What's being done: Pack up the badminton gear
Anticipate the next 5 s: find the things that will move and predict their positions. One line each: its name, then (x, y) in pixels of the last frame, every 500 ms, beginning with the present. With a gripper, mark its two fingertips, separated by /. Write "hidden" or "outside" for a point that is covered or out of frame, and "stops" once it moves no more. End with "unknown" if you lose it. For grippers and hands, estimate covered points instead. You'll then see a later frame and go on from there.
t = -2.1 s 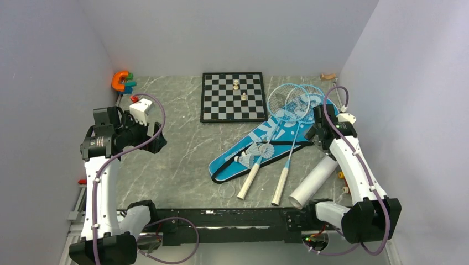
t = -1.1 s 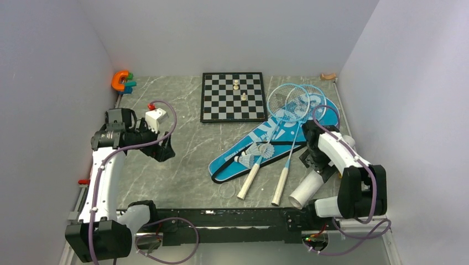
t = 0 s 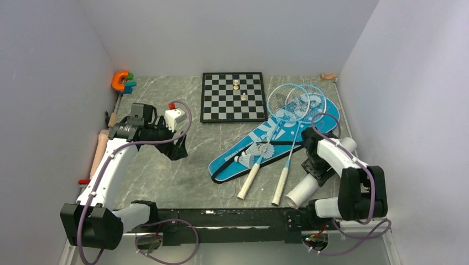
white shuttlecock tube: (321, 172) (312, 150) (252, 137) (208, 140) (197, 148) (199, 149) (201, 151) (200, 151) (202, 151) (199, 149) (191, 149)
robot's left gripper: (174, 143)/(188, 155) (179, 140)/(191, 152) (159, 134)/(175, 143) (125, 145)/(146, 151) (129, 146)/(148, 155) (164, 142)/(178, 152) (195, 138)/(208, 150) (200, 140)/(212, 151) (199, 146)/(209, 159) (200, 151)/(206, 160) (187, 148)/(193, 160)
robot's right gripper: (311, 175)/(322, 185) (301, 153)/(312, 164) (234, 141)/(249, 149) (196, 144)/(208, 152) (180, 149)/(196, 161) (206, 137)/(224, 148) (244, 122)/(261, 135) (257, 122)/(274, 135) (264, 128)/(281, 141) (264, 134)/(280, 146) (265, 142)/(277, 154)

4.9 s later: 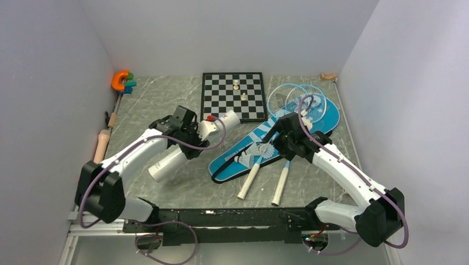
white shuttlecock tube: (194, 146) (180, 162) (177, 167) (177, 166) (182, 166) (184, 168) (184, 168) (184, 168) (184, 167) (185, 165) (185, 163)
white shuttlecock: (266, 150) (266, 150) (266, 150) (267, 150) (272, 142) (255, 152) hidden (239, 156) (238, 155) (237, 154) hidden
robot's left gripper: (193, 145)/(198, 156) (178, 158)/(182, 171) (175, 164)/(178, 179) (175, 163)/(177, 178) (182, 163)/(183, 178) (187, 162)/(187, 178) (188, 162)/(188, 178) (188, 162)/(189, 178) (188, 161)/(189, 177) (188, 160)/(189, 176) (188, 157)/(189, 173)
robot's right gripper: (264, 139)/(279, 151) (264, 141)/(274, 151) (265, 141)/(271, 148) (268, 144)/(268, 144) (275, 134)/(275, 134) (260, 148)/(260, 148) (237, 158)/(237, 158) (231, 155)/(236, 155) (249, 145)/(255, 145) (244, 150)/(253, 150) (235, 154)/(245, 154)

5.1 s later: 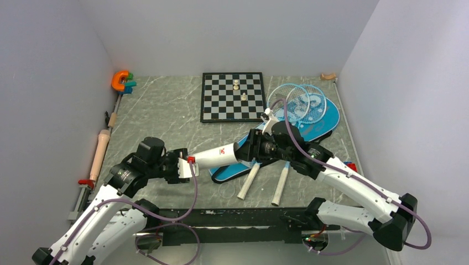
white shuttlecock: hidden (251, 150) (251, 150) (251, 150) (254, 149) (262, 140) (250, 152) (241, 154) (237, 155) (237, 155) hidden
robot's right gripper: (234, 154)/(244, 155) (254, 137)/(266, 140) (253, 145)/(265, 149) (251, 144)/(258, 146) (256, 143)/(256, 143) (268, 135)/(268, 135) (255, 147)/(255, 147) (237, 150)/(237, 150) (235, 149)/(240, 150) (244, 151)/(253, 152) (237, 154)/(246, 155)

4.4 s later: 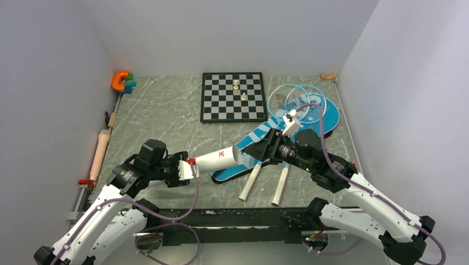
white shuttlecock: (245, 160) (245, 160) (245, 160) (245, 160) (245, 160) (247, 157) (253, 148) (253, 148) (247, 157) (240, 159) (238, 159)
robot's right gripper: (245, 149)/(254, 151) (238, 154)/(247, 155) (227, 155)/(240, 157) (251, 146)/(264, 150) (246, 159)/(259, 163) (244, 160)/(247, 161) (253, 149)/(253, 149) (257, 151)/(257, 151) (251, 160)/(251, 160) (237, 160)/(238, 160) (234, 158)/(238, 156)

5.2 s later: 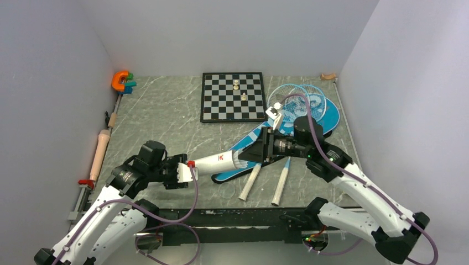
white shuttlecock tube: (185, 168) (184, 168) (184, 167) (184, 167) (182, 168) (181, 171) (180, 174) stops
clear round tube lid: (226, 190) (226, 190) (226, 190) (226, 190) (226, 190) (226, 190) (226, 190) (226, 190) (226, 190) (229, 191) (238, 186)
robot's right gripper: (239, 156)/(243, 154) (251, 157)/(261, 156) (241, 155)/(252, 155) (229, 162)/(239, 161) (223, 159)/(235, 159) (244, 159)/(256, 161) (233, 183)/(245, 183) (229, 190)/(237, 190) (231, 189)/(235, 189) (235, 189)/(235, 189) (250, 192)/(250, 192)

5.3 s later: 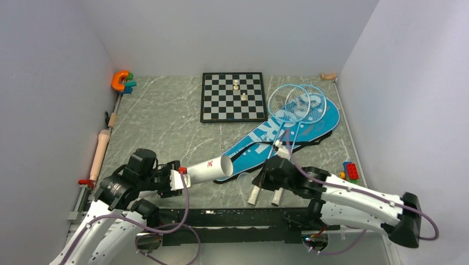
white shuttlecock tube: (178, 176) (182, 176) (182, 176) (182, 176) (182, 176) (181, 176) (180, 176) (181, 174) (168, 151) (162, 138) (159, 136)
clear round tube lid: (246, 181) (245, 162) (237, 163) (232, 165) (230, 166) (228, 166) (227, 166) (229, 160) (206, 120) (189, 103) (183, 101)
robot's left gripper: (183, 172)/(184, 188) (183, 171)/(183, 187) (184, 170)/(184, 186) (184, 170)/(184, 185) (184, 170)/(184, 185) (181, 171)/(181, 187) (181, 171)/(181, 186) (180, 172)/(181, 188) (174, 154)/(180, 166) (155, 137)/(165, 144) (149, 132)/(165, 142)
robot's right gripper: (253, 181)/(253, 181) (253, 163)/(253, 163) (242, 163)/(242, 163) (238, 165)/(238, 165) (236, 165)/(236, 165) (231, 168)/(232, 168) (227, 168)/(233, 168) (228, 166)/(239, 166) (258, 128)/(276, 134) (274, 137)/(292, 147) (283, 141)/(302, 151)

